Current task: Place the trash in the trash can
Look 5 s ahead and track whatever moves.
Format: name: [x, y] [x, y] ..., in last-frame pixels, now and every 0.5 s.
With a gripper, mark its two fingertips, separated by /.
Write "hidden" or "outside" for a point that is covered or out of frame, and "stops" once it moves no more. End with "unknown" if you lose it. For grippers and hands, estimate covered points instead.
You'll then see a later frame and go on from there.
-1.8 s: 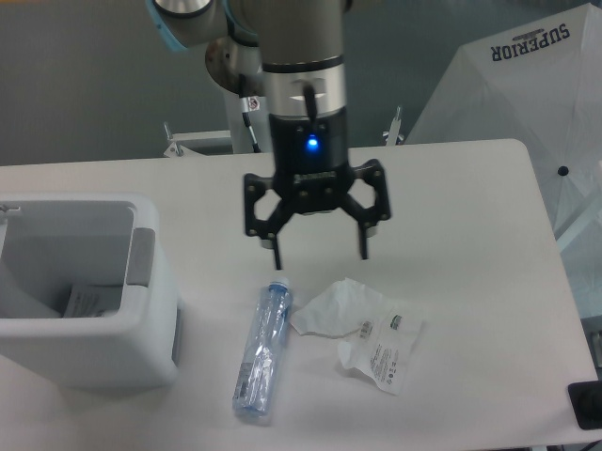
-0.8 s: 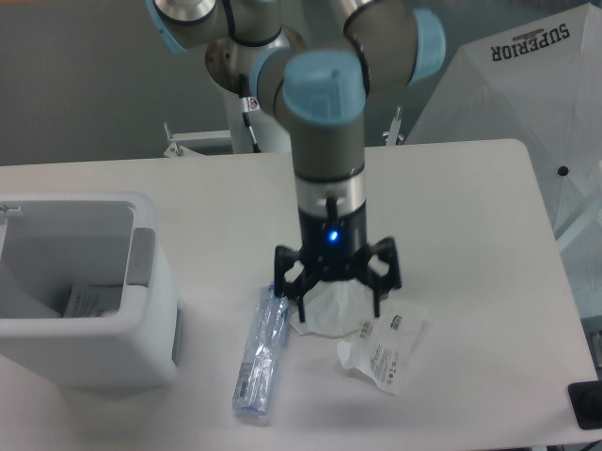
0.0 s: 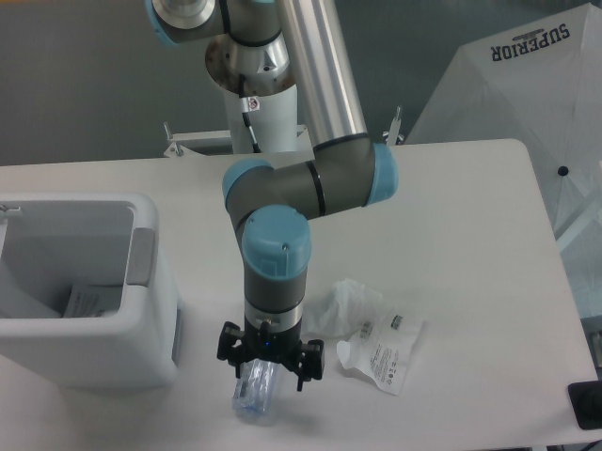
gripper: [296, 387]/[241, 375] [289, 391]/[235, 379] [279, 400]/[226, 387] [278, 400]/[226, 388] [279, 403]/[227, 391] [280, 402]/[230, 391] [281, 402]/[232, 391] [279, 402]/[235, 393] [275, 402]/[237, 394] [274, 402]/[239, 395] [281, 404]/[243, 397]

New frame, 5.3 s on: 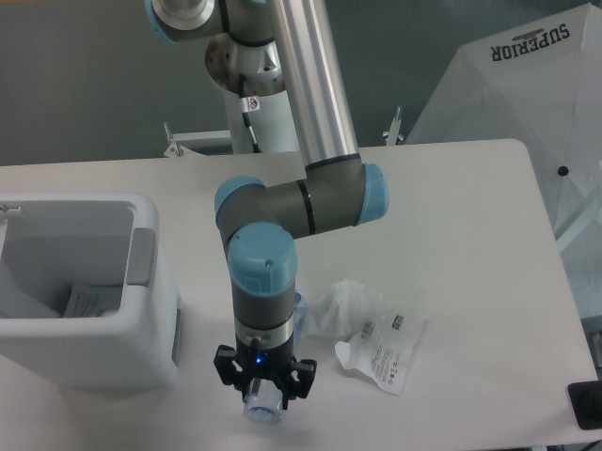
clear plastic bottle: [277, 358] [304, 368] [324, 350] [219, 298] [83, 275] [40, 275] [47, 276] [59, 274] [60, 269] [58, 273] [56, 278]
gripper: [285, 403]/[248, 397] [315, 406]/[270, 402] [396, 383]/[335, 390] [260, 313]/[186, 316] [71, 304]/outside [31, 307]/outside [50, 308]/outside [155, 292]/[67, 285] [392, 290]/[321, 306] [406, 294]/[354, 281] [376, 290]/[332, 271]

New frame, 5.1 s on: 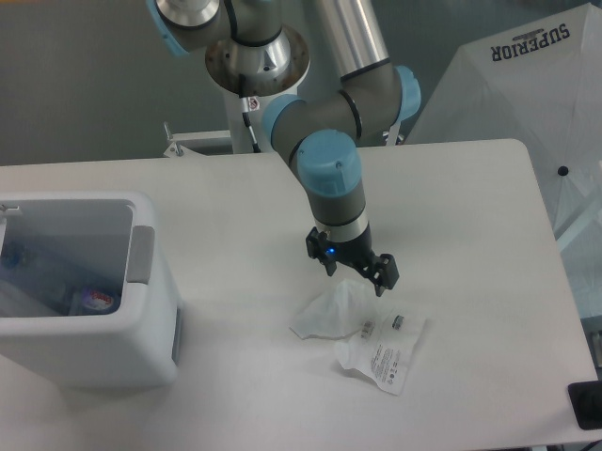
white plastic wrapper: [362, 334] [362, 334] [362, 334] [360, 335] [350, 344] [354, 347] [327, 346] [220, 277] [112, 212] [45, 193] [49, 210]
gripper: [377, 289]/[333, 271] [360, 296]/[319, 275] [356, 299]/[317, 278] [353, 297]/[326, 283] [343, 294]/[340, 293] [348, 294]/[347, 293] [347, 280]/[344, 279] [262, 226]/[259, 225] [117, 131]/[114, 130] [90, 142]/[87, 140] [86, 157]/[84, 156]

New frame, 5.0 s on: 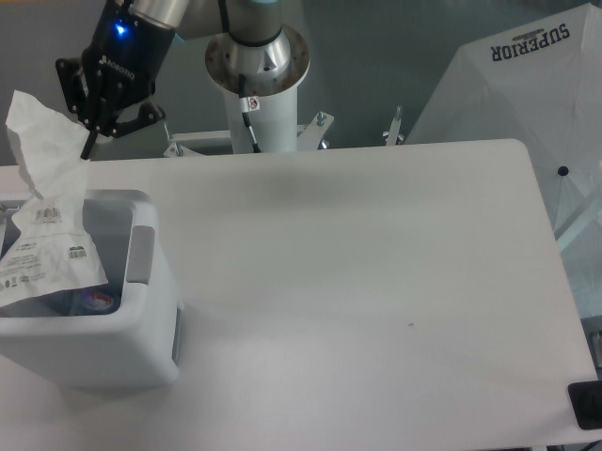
white plastic wrapper: [49, 210] [39, 218] [35, 253] [29, 284] [32, 293] [34, 291] [38, 278] [42, 273] [47, 270] [59, 270] [87, 284]
gripper: [86, 157]/[84, 156] [81, 168]/[78, 166] [87, 202]/[81, 198] [77, 227]/[71, 223] [81, 264]/[73, 259] [75, 261]/[68, 257] [76, 254]/[69, 249] [77, 245]/[68, 239] [93, 251]/[50, 222] [102, 226]/[47, 193] [164, 214]/[96, 190]

